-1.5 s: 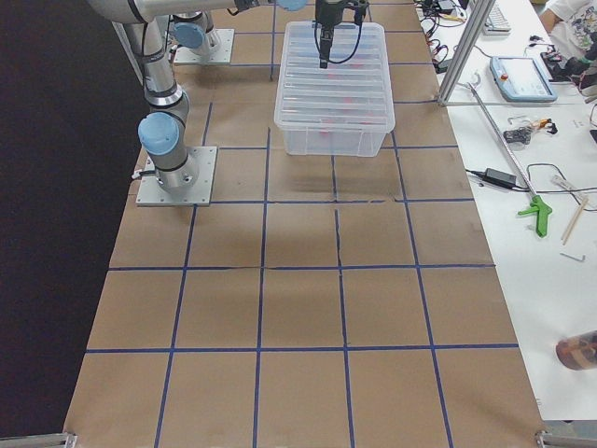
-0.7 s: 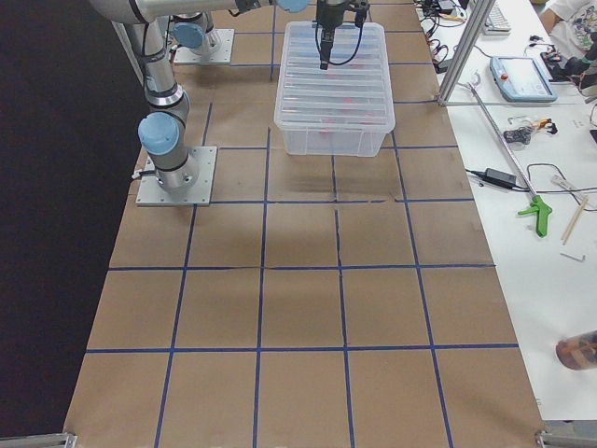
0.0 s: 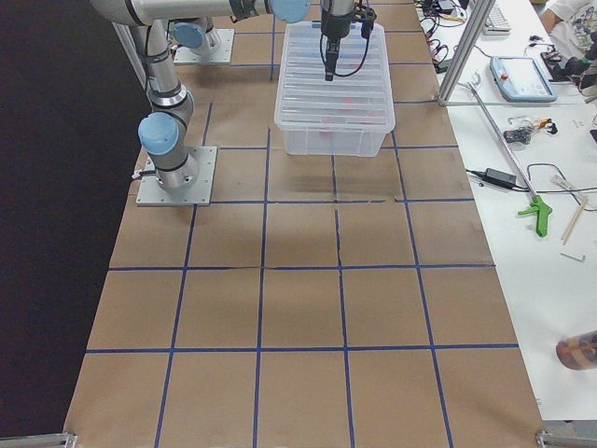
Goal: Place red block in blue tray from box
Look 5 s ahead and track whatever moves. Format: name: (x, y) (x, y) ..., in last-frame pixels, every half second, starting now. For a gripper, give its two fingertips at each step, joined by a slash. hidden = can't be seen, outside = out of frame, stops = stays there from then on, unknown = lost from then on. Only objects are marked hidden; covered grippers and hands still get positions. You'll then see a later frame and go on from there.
clear plastic box lid: (334, 74) (334, 74) (334, 74) (334, 74) (334, 78) (335, 82) (335, 89) (334, 100) (334, 111) stops
robot's left gripper: outside outside outside outside outside outside outside outside/(317, 4) (333, 9)/(314, 15) (331, 26)/(309, 27) (334, 43)/(314, 42)
robot's right gripper: (332, 62)/(329, 81) (330, 91)/(327, 112) (327, 113)/(324, 133) (322, 121)/(318, 141) (324, 125)/(324, 145) (326, 134)/(327, 154) (325, 149)/(325, 170) (325, 164)/(325, 186) (322, 174)/(322, 197) (326, 169)/(324, 192) (339, 125)/(337, 147)

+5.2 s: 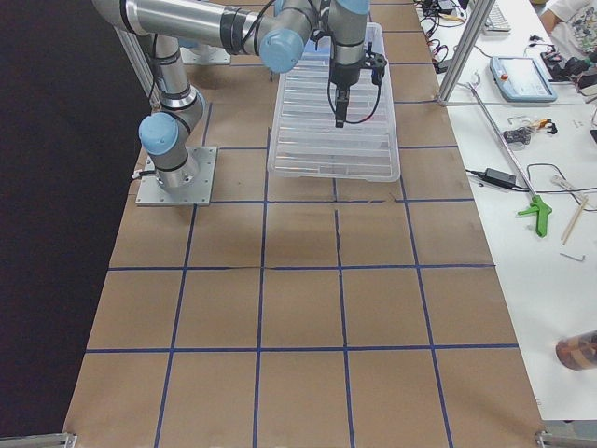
robot's left gripper: (337, 48)/(317, 47) (340, 59)/(320, 58) (338, 69)/(319, 69) (335, 71)/(321, 71) (332, 66)/(324, 67) (337, 45)/(329, 45) (335, 15)/(327, 15) (332, 1)/(324, 1) (334, 12)/(327, 12) (335, 30)/(327, 30) (338, 32)/(325, 33)
robot's right gripper: (341, 106)/(339, 127) (337, 60)/(335, 79) (334, 51)/(331, 69) (330, 52)/(328, 70) (330, 51)/(327, 70) (330, 52)/(327, 70) (329, 52)/(327, 71) (336, 66)/(334, 85) (339, 109)/(340, 133) (340, 162)/(341, 188) (334, 187)/(334, 212)

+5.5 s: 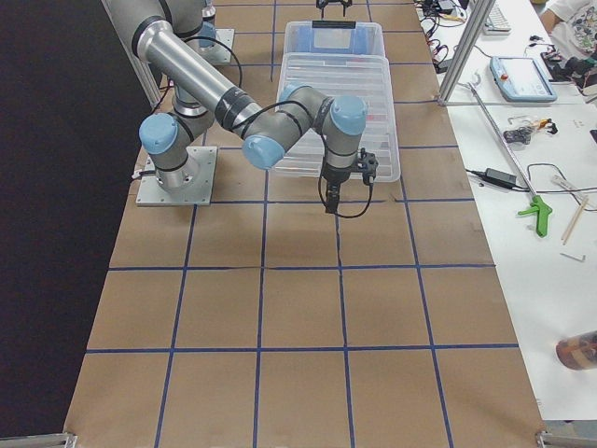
clear plastic box lid: (334, 114) (334, 108) (335, 101) (335, 96) (336, 90) (336, 84) (337, 77) stops
robot's left gripper: (342, 17)/(323, 18) outside outside outside outside outside outside outside stops
robot's right gripper: (330, 187)/(329, 212) (327, 179)/(325, 203) (325, 165)/(323, 189) (325, 158)/(324, 182) (327, 149)/(327, 171) (329, 140)/(328, 162) (330, 131)/(329, 153) (333, 124)/(333, 146) (341, 94)/(341, 116) (338, 54)/(336, 74) (331, 47)/(328, 67)

